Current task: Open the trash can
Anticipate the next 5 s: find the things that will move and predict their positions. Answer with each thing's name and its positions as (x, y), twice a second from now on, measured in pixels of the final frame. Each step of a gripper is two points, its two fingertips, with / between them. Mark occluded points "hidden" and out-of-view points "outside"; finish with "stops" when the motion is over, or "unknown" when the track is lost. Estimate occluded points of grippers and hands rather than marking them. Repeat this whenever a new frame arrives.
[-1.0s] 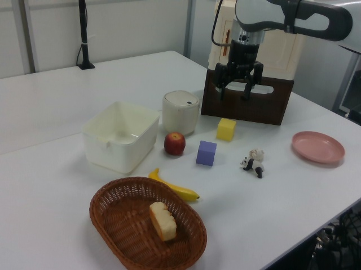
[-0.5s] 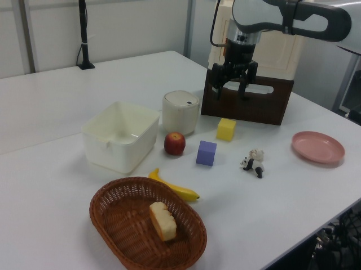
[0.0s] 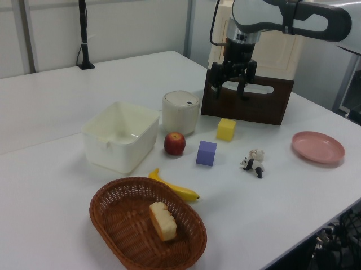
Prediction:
gripper: (238, 94)/(215, 98) (242, 91)/(221, 95) (245, 90)/(223, 94) (245, 90)/(223, 94) (244, 90)/(223, 94) (236, 90)/(223, 93) (224, 88)/(222, 88) (207, 84)/(205, 84) (195, 83)/(194, 83) (195, 87)/(194, 87) (193, 92)/(192, 93)

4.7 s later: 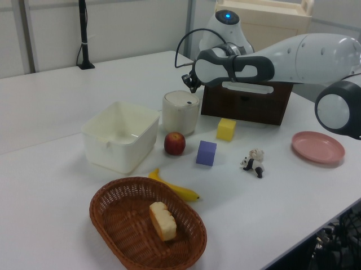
gripper: (193, 91)/(192, 91) (194, 95)/(193, 96) (190, 99)/(189, 100) (191, 99)/(190, 99) (191, 100)/(190, 100) (191, 100)/(190, 101) (191, 100)/(191, 100) (191, 100)/(191, 100) (190, 85)/(190, 85) (199, 76)/(199, 77) (227, 88)/(216, 90)

